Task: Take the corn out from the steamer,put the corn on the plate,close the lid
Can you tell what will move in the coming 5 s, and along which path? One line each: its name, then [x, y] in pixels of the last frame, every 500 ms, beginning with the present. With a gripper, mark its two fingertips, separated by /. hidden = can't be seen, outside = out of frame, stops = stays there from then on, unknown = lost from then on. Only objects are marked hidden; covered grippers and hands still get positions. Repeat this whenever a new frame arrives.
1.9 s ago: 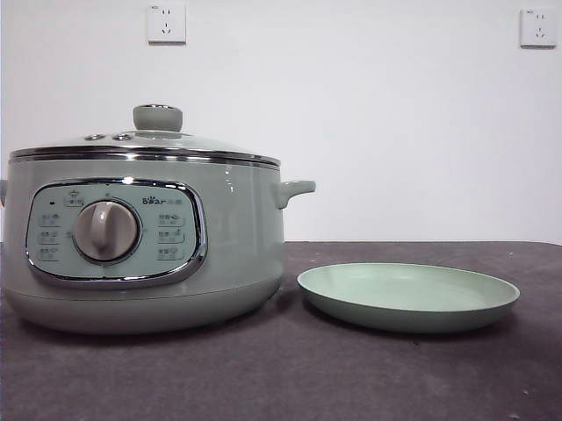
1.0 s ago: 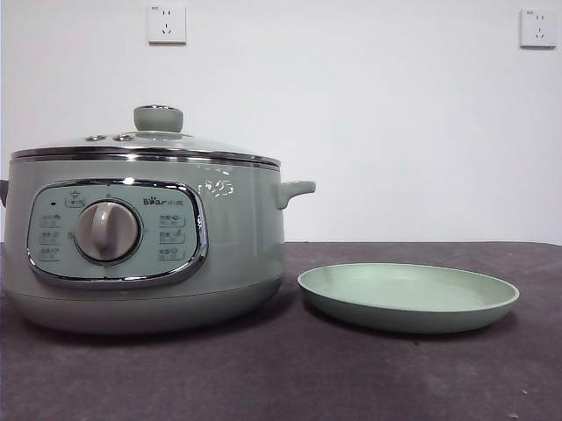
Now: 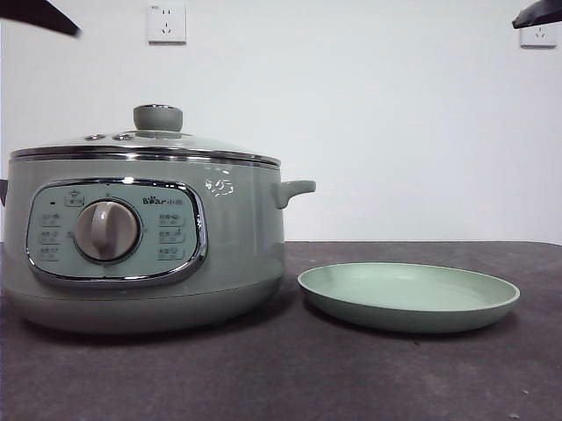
glass lid with knob: [146, 140] [146, 140] [146, 140] [147, 125] hidden hidden hidden hidden hidden hidden hidden
yellow corn cob: hidden hidden hidden hidden hidden hidden hidden hidden hidden [369, 5] [393, 105]
left gripper: [79, 34]/[110, 0] [134, 119]/[193, 100] [143, 130]/[183, 127] [141, 109]/[182, 107] outside outside outside outside outside outside outside
right gripper: [513, 25]/[520, 16] [513, 25]/[520, 15] [513, 25]/[520, 15] [504, 18]/[512, 9] outside [148, 49]/[198, 73] [135, 143]/[190, 160] [130, 217]/[194, 226] [158, 202]/[208, 207] [290, 67]/[332, 58] [365, 119]/[401, 104]

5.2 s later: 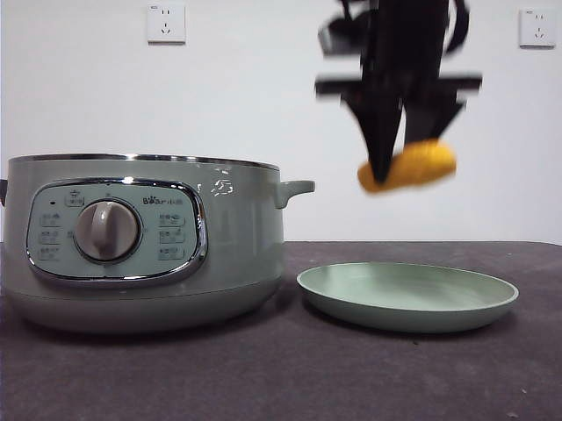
glass lid with knob: hidden hidden hidden hidden hidden [125, 56] [142, 113] [139, 134] [147, 136] [145, 139] [146, 141]
yellow corn cob: [407, 166] [414, 265] [416, 282] stops
left gripper: outside outside outside outside outside outside [136, 98]/[177, 94] [135, 125]/[176, 122] [141, 128]/[183, 124] [141, 130]/[182, 127] [142, 131]/[183, 129]
right gripper: [379, 182]/[414, 167] [388, 274]/[421, 260] [383, 289]/[426, 276] [374, 265]/[433, 258] [381, 168]/[444, 173] [400, 57]/[465, 70] outside outside outside outside outside

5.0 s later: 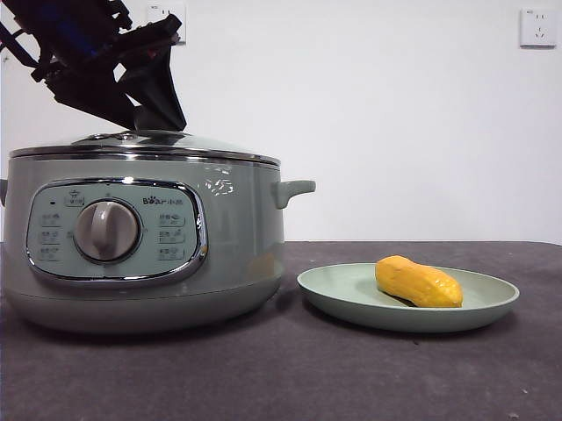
left gripper: [142, 132]/[184, 129] [138, 112]/[203, 105] [116, 38]/[157, 22] outside outside [40, 35]/[45, 26] outside outside outside outside outside

